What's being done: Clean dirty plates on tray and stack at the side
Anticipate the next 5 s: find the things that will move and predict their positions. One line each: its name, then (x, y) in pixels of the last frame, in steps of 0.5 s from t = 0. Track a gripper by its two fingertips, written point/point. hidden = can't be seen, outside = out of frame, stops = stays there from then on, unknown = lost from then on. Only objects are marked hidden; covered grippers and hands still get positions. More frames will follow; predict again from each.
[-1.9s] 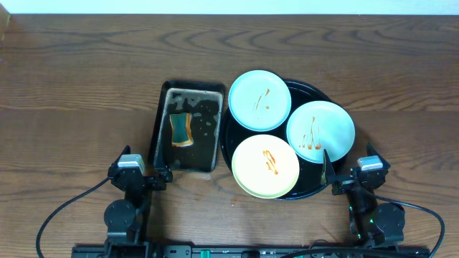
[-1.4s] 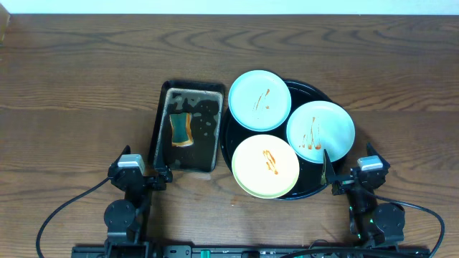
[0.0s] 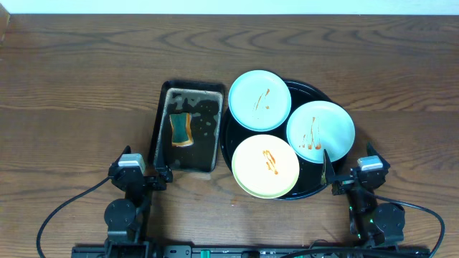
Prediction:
robot's left gripper: (134, 141)/(167, 143) (134, 141)/(167, 143) (134, 141)/(167, 143) (134, 141)/(167, 143) (134, 142)/(166, 142) (131, 137)/(164, 137) (134, 127)/(167, 126) (144, 136)/(175, 135) (144, 137)/(175, 136) (148, 123)/(178, 123) (156, 108)/(180, 105)
robot's right gripper: (326, 151)/(365, 145) (326, 151)/(365, 145) (326, 151)/(365, 145) (326, 151)/(365, 145) (327, 151)/(366, 145) (330, 147)/(370, 142) (329, 133)/(369, 127) (327, 132)/(367, 126) (327, 135)/(366, 130) (323, 133)/(359, 129) (323, 134)/(358, 132)

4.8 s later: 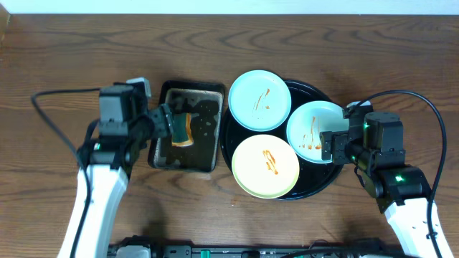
robot's left gripper: (150, 103)/(178, 101) (172, 115)/(195, 114) (174, 119)/(195, 118) (185, 121)/(188, 121) (179, 116)/(193, 116) (178, 113)/(194, 112) (181, 115)/(193, 115) (185, 120)/(186, 120) stops
robot's right gripper: (322, 134)/(356, 132) (323, 134)/(358, 132) (323, 134)/(358, 132) (323, 134)/(358, 132) (324, 134)/(358, 132) (324, 134)/(358, 133) (324, 134)/(358, 133) (327, 137)/(361, 136) (348, 128)/(377, 132) (346, 129)/(363, 132) (344, 133)/(355, 135)

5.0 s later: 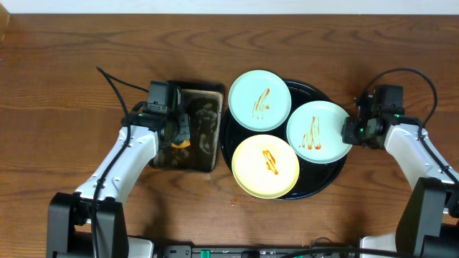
green and orange sponge: (180, 131) (180, 131) (180, 131) (181, 125) (186, 95) (185, 90) (192, 100) (210, 106) (265, 121) (317, 137) (322, 147)
robot's left gripper: (186, 119)/(187, 119) (186, 119)/(187, 119) (186, 118)/(187, 118) (186, 112)/(188, 112) (189, 77)/(190, 77) (188, 77)/(190, 77) (194, 98)/(195, 98) (210, 100)/(211, 100) (284, 103)/(286, 104) (333, 133)/(334, 134) (342, 142)/(343, 143)
robot's right gripper: (344, 133)/(355, 135) (349, 137)/(351, 137) (351, 140)/(351, 140) stops

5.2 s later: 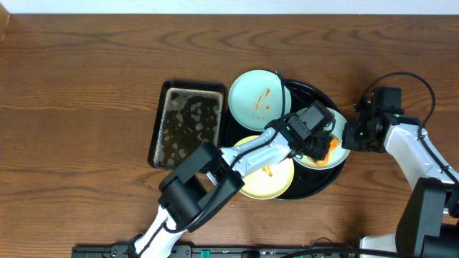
green and orange sponge: (324, 150) (303, 135) (303, 137) (303, 140) (298, 138) (273, 122) (246, 110) (214, 114) (189, 118) stops
light blue plate: (318, 138) (318, 138) (318, 138) (318, 139) (319, 139) (322, 135) (325, 131) (321, 124) (321, 117) (336, 113) (373, 121)
robot's left gripper: (335, 145)/(336, 145) (315, 127)/(316, 127) (329, 108)/(330, 108) (330, 131)/(332, 132) (311, 133)/(312, 134) (305, 115)/(306, 115) (249, 89)/(251, 89) (204, 88)/(205, 88) (195, 104)/(196, 104) stops
robot's right gripper: (351, 141)/(351, 141) (351, 142)/(351, 142) (351, 142)/(351, 142) (351, 143)/(351, 143) (350, 144)/(350, 144) (351, 142)/(351, 142) (367, 131)/(367, 131) (368, 118)/(368, 118) (353, 110)/(353, 110) (363, 109)/(363, 109) (419, 125)/(419, 125)

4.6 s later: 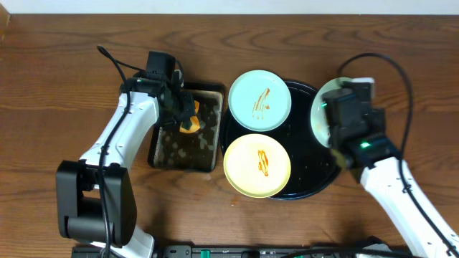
green and orange sponge: (189, 118) (189, 118) (189, 118) (195, 119) (214, 126) (240, 135) (266, 146) (289, 159) (286, 161) (265, 151) (245, 140)
light blue plate: (339, 113) (382, 123) (395, 131) (392, 135) stops
yellow plate: (257, 166) (257, 166) (257, 166) (257, 166) (258, 167) (261, 172) (268, 170) (276, 163) stops
robot's left gripper: (195, 104)/(196, 104) (195, 104)/(196, 104) (195, 105)/(196, 105) (198, 106)/(199, 105) (215, 111)/(216, 111) (241, 119)/(242, 120) (284, 142)/(286, 142) (304, 153)/(305, 153) (302, 159)/(303, 159) (288, 145)/(289, 145) (263, 145)/(264, 145)
robot's right gripper: (369, 110)/(369, 110) (428, 132)/(428, 132) (417, 135)/(431, 150) (336, 132)/(353, 140) (285, 175)/(295, 176) (288, 176)/(288, 176) (302, 165)/(302, 165) (307, 165)/(307, 165) stops

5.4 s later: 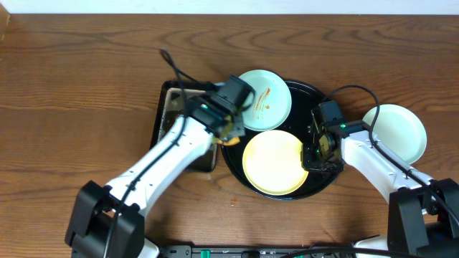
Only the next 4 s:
green and orange sponge: (229, 132) (197, 121) (193, 127) stops
yellow plate: (276, 163) (274, 162) (271, 156) (282, 144) (309, 129) (321, 117) (328, 113) (378, 119) (392, 132)
robot's left gripper: (240, 121)/(241, 121) (200, 106)/(202, 105) (199, 113)/(200, 113) stops
robot's right gripper: (308, 167)/(311, 167) (305, 168)/(307, 168) (296, 164)/(296, 164) (315, 146)/(315, 146) (346, 127)/(346, 127) (351, 116)/(351, 116) (356, 114)/(356, 114) (409, 124)/(409, 124) (428, 137)/(438, 145)

